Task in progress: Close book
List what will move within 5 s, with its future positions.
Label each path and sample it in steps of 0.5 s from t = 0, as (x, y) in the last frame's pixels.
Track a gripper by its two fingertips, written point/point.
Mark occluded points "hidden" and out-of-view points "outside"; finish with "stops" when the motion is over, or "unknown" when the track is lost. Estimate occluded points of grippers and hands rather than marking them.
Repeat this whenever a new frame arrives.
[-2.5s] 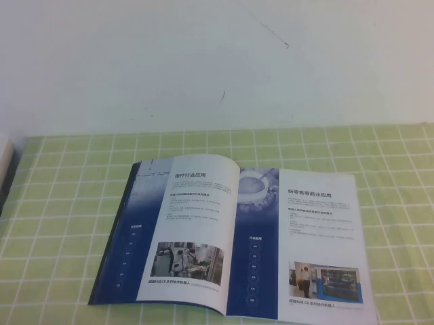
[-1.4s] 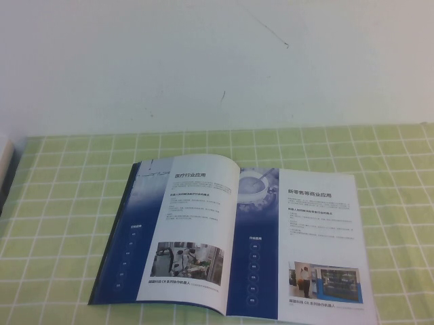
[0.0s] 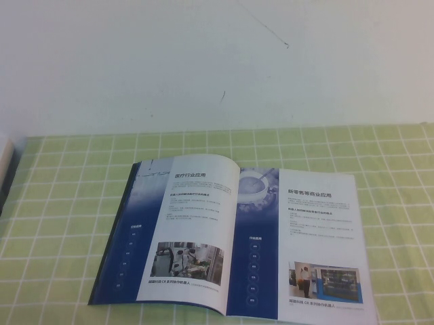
dark blue robot brochure book: (234, 240) (234, 240) (234, 240) (234, 240) (234, 240) (234, 240) (234, 240) (234, 240) (265, 237) (291, 231) (294, 234)
left gripper: outside outside outside outside outside (70, 208)/(69, 219) (120, 206)/(117, 216) (138, 207)/(134, 216) (197, 213)/(194, 223) (236, 173)/(232, 183) (157, 93)/(152, 105)
right gripper: outside outside outside outside outside (418, 212)/(421, 222) (360, 258)/(365, 267) (348, 267)/(354, 276) (345, 261)/(352, 271) (361, 232)/(367, 242) outside

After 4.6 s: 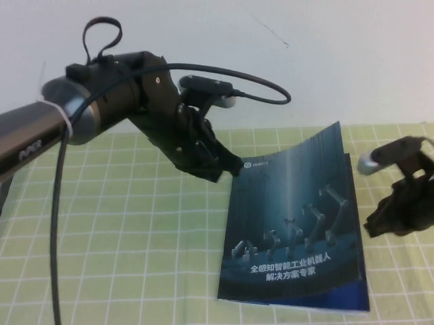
left gripper: (242, 163)/(237, 173) (136, 76)/(131, 88) (63, 162)/(68, 169) (50, 226)/(59, 230) (63, 243)/(72, 247) (63, 243)/(72, 247) outside outside outside outside outside

